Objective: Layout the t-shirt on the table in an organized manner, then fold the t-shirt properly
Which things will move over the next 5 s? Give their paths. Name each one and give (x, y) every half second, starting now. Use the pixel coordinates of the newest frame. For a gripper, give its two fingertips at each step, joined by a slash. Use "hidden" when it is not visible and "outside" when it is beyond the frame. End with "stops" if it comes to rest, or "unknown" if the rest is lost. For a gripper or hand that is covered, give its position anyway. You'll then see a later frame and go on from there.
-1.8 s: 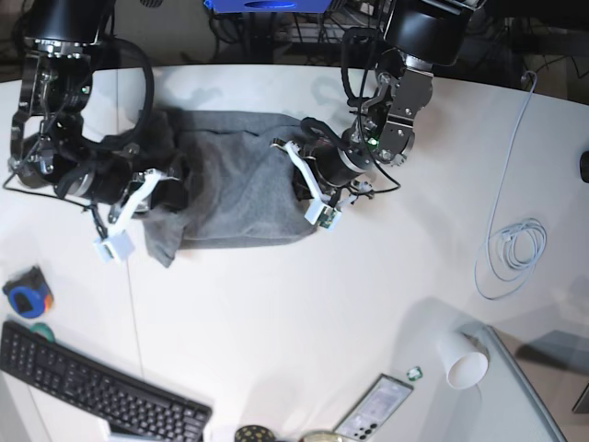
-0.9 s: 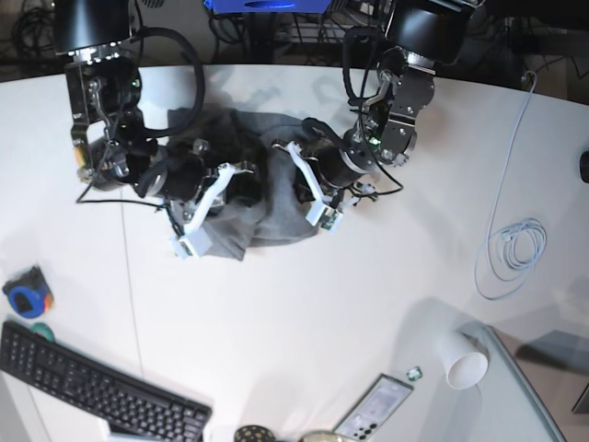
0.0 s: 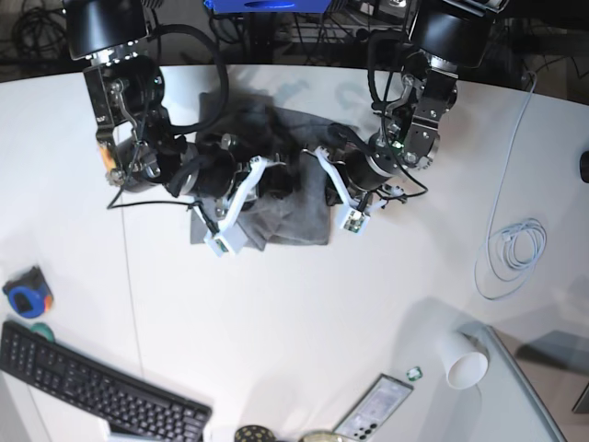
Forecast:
grey t-shirt: (265, 175) (267, 176) (267, 176) (268, 176) (285, 176) (295, 175) (297, 174) (299, 174) (303, 174) stops
robot's left gripper: (324, 198)/(323, 198) (323, 198)/(323, 198) (334, 201)/(334, 201) (445, 200)/(444, 200) (523, 173)/(522, 173) (522, 170)/(521, 169) (533, 165)/(533, 165) (557, 138)/(557, 138) (560, 133)/(560, 133) (560, 134)/(560, 134) (561, 143)/(561, 143)
robot's right gripper: (286, 197)/(283, 197) (294, 209)/(292, 210) (291, 203)/(289, 203) (310, 209)/(281, 210) (363, 189)/(332, 200) (387, 188)/(355, 205) (407, 174)/(377, 194) (360, 207)/(339, 219) (340, 214)/(340, 215) (383, 207)/(382, 207) (350, 153)/(349, 154)

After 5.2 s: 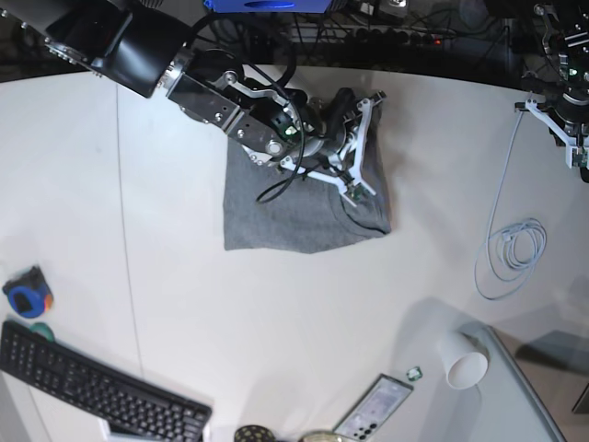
grey t-shirt: (306, 173) (306, 173) (306, 173) (308, 171) (311, 169) (312, 169) (312, 169) (312, 169) (312, 169) (317, 172) (321, 174)
robot's left gripper: (561, 142)/(561, 142) (561, 142)/(561, 142) (562, 141)/(561, 141) (561, 140)/(561, 140) (561, 141)/(561, 141) (538, 153)/(538, 153) (469, 186)/(469, 186) (426, 190)/(383, 189) (374, 178)/(339, 179) (355, 179)/(333, 180) (346, 190)/(341, 187)
robot's right gripper: (363, 145)/(362, 146) (396, 113)/(396, 114) (360, 165)/(359, 166) (371, 153)/(370, 153) (382, 126)/(382, 126) (436, 133)/(436, 134) (302, 219)/(301, 219) (230, 220)/(229, 221) (226, 220)/(226, 220) (209, 220)/(208, 220) (124, 227)/(124, 227)

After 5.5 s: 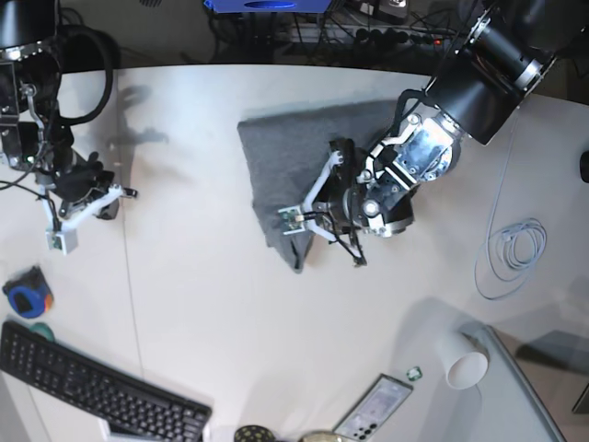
grey t-shirt: (326, 177) (291, 183) (283, 184) (283, 184) (283, 183) stops
robot's left gripper: (317, 205)/(315, 198) (275, 207)/(273, 200) (272, 207)/(271, 200) (278, 244)/(276, 212) (281, 294)/(279, 239) (328, 207)/(328, 207) (317, 127)/(317, 126) (321, 139)/(321, 139) (343, 146)/(343, 146) (373, 56)/(373, 56) outside
robot's right gripper: (110, 221)/(110, 221) (88, 212)/(87, 212) (88, 214)/(87, 214) (88, 214)/(87, 214) (89, 214)/(89, 214) (135, 217)/(134, 217) (232, 160)/(231, 160) (234, 151)/(233, 151) (230, 163)/(230, 163) (139, 81)/(138, 81) outside

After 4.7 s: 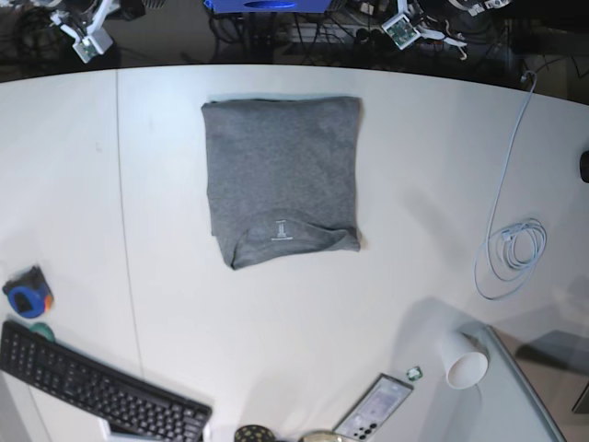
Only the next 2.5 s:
robot's left gripper: (381, 21)/(381, 21) outside outside (377, 7)/(377, 6) (390, 10)/(390, 10) (392, 20)/(391, 20)
robot's right gripper: (141, 19)/(141, 19) outside outside (186, 9)/(186, 9) (218, 10)/(217, 11) (215, 13)/(214, 13)

